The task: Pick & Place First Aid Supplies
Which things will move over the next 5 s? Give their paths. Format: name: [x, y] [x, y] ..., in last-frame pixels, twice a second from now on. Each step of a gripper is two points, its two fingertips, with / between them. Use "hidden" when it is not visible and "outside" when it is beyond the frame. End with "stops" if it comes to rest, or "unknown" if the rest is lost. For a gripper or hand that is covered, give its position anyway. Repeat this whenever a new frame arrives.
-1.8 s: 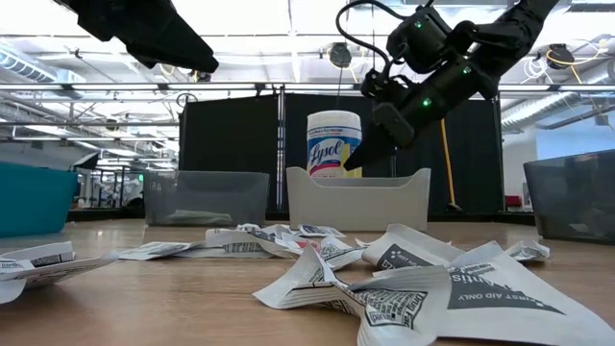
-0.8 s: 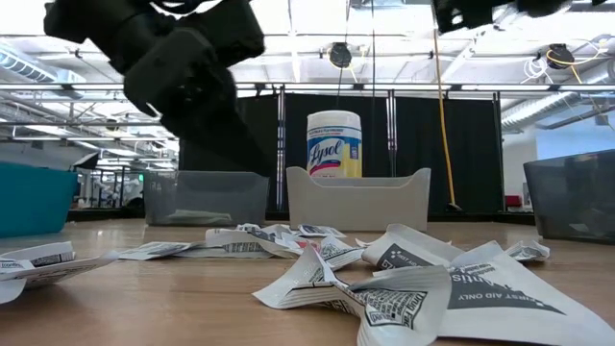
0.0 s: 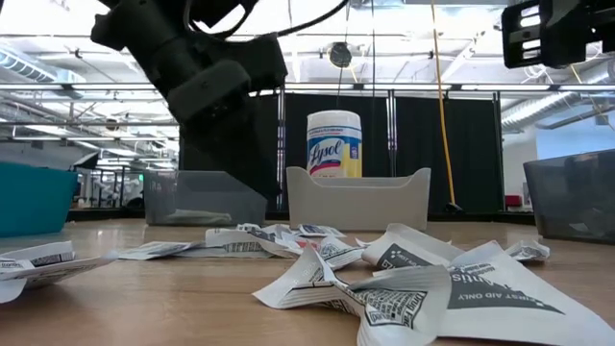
small blue and white packet: [321, 231] [321, 231] [321, 231] [321, 231] [329, 232] [338, 233] stops
robot's left gripper: [273, 195]/[278, 196] [267, 224]/[269, 231] [266, 226]/[263, 231] [270, 221]/[270, 227] [273, 247]/[273, 253] [278, 232]/[277, 235] [279, 229]/[278, 232] [277, 230]/[276, 233] [280, 228]/[279, 231] [303, 163]/[301, 160] [309, 202]/[304, 203]
robot's right gripper: outside/[546, 49] outside/[547, 30] [565, 23]/[512, 34] [524, 34]/[487, 41] [524, 33]/[487, 41] [526, 42]/[489, 48] stops

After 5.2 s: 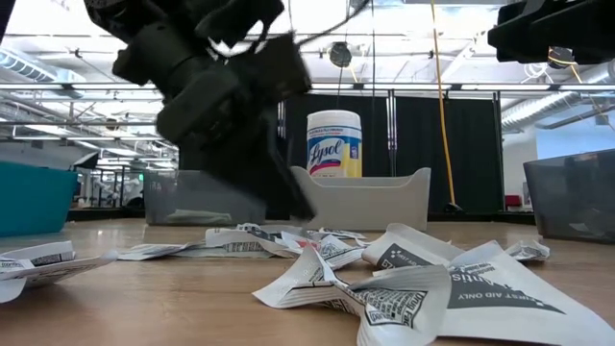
small white sachet: [294, 234] [309, 236] [312, 235] [313, 200] [313, 165] [316, 155] [320, 151] hidden hidden hidden hidden
robot's left gripper: [312, 212]/[305, 214] [307, 241]/[301, 245] [306, 242]/[303, 244] [310, 233]/[308, 235] [330, 164]/[330, 162] [334, 133]/[339, 131] [331, 138]/[335, 136] [327, 142]/[338, 135] [317, 86]/[320, 70] [239, 52]/[230, 38] [200, 54]/[178, 37]
robot's right gripper: [527, 42]/[489, 49] [527, 42]/[489, 50] [527, 42]/[490, 50] [527, 45]/[490, 52] [527, 44]/[490, 52] [527, 44]/[490, 51] [528, 47]/[490, 54] [528, 47]/[490, 54] [508, 14]/[472, 29] [454, 104]/[413, 112] [528, 210]/[480, 213]

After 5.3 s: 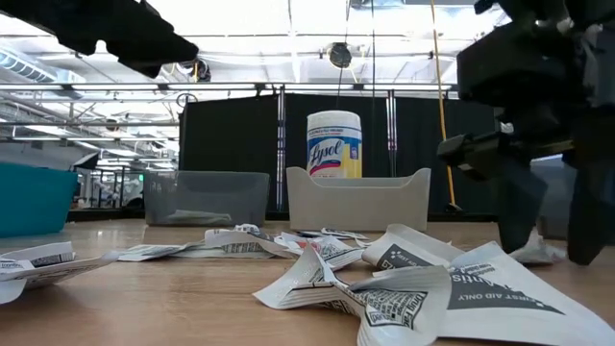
small crumpled white packet: [536, 251] [530, 250] [489, 227] [397, 171] [304, 115] [248, 168] [210, 232] stops
robot's left gripper: [194, 49]/[171, 31] [194, 42]/[175, 26] [193, 46]/[174, 31] [193, 53]/[175, 39] [196, 54]/[180, 43] [192, 50]/[175, 39] [188, 48]/[170, 36] [195, 80]/[175, 64] [237, 109]/[228, 101] [239, 188]/[227, 189] [228, 233]/[215, 238]
robot's right gripper: [567, 286]/[511, 277] [553, 293]/[512, 284] [538, 291]/[530, 290] [483, 226]/[482, 226] [314, 124]/[313, 124] [232, 173]/[232, 173] [256, 173]/[249, 175] [442, 152]/[403, 163] [488, 107]/[452, 120] [508, 102]/[470, 113] [507, 97]/[470, 109]

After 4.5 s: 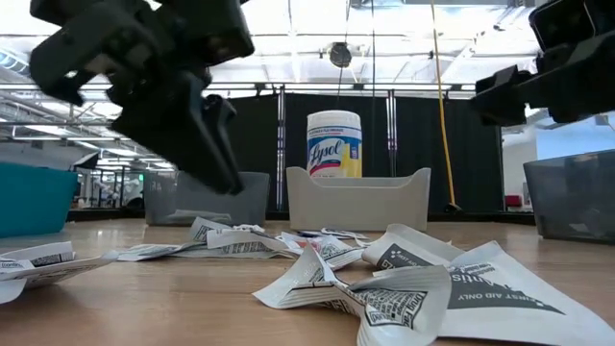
small crumpled white packet: [210, 232] [212, 235] [212, 236] [208, 236] [211, 238] [215, 236] [207, 208] [198, 181] [191, 159] hidden hidden
creased white packet with black print: [248, 242] [256, 239] [261, 237] [261, 237] [263, 237] [265, 238] [260, 239] [254, 240] stops
robot's left gripper: [239, 188]/[227, 189] [228, 233]/[215, 238] [235, 203]/[220, 205] [229, 216]/[207, 221] [225, 243]/[204, 251] [220, 247]/[206, 252] [216, 245]/[207, 249] [229, 189]/[222, 189] [164, 158]/[158, 159] [68, 133]/[61, 134] [4, 127]/outside

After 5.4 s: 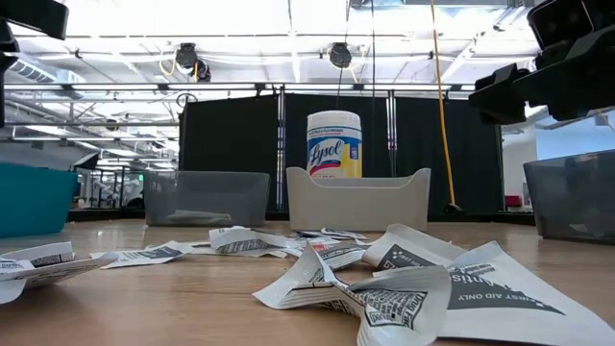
flat white bandage wrapper: [33, 257] [33, 257] [33, 257] [33, 257] [33, 257] [33, 257] [24, 256] [10, 256] [3, 222] [60, 186] [146, 187]
flat white bandage wrapper: [33, 262] [33, 262] [33, 262] [33, 262] [33, 262] [33, 262] [26, 262] [14, 262] [8, 245] [80, 205] [164, 203]
robot's left gripper: outside [26, 126]/[13, 128] [117, 89]/[81, 54] [29, 186]/outside outside outside outside outside outside [90, 187]/[59, 188] [185, 190]/[174, 193]

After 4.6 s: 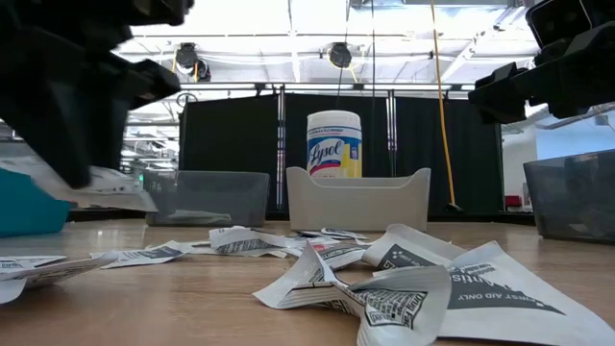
flat white bandage wrapper: [75, 180] [163, 188] [146, 229] [145, 232] [145, 235] [145, 235] [148, 223] [165, 185] [194, 153] [200, 169] [191, 193]
flat white bandage wrapper: [98, 196] [181, 205] [169, 238] stops
robot's left gripper: [114, 187]/[89, 189] [189, 196]/[179, 198] [178, 252]/[164, 258] [159, 233]/[129, 244] [131, 234]/[100, 243] [131, 247]/[114, 251] [116, 243]/[102, 246] [142, 190]/[133, 192] [185, 154]/[183, 158] [189, 163]/[188, 167] [186, 167]/[186, 172]

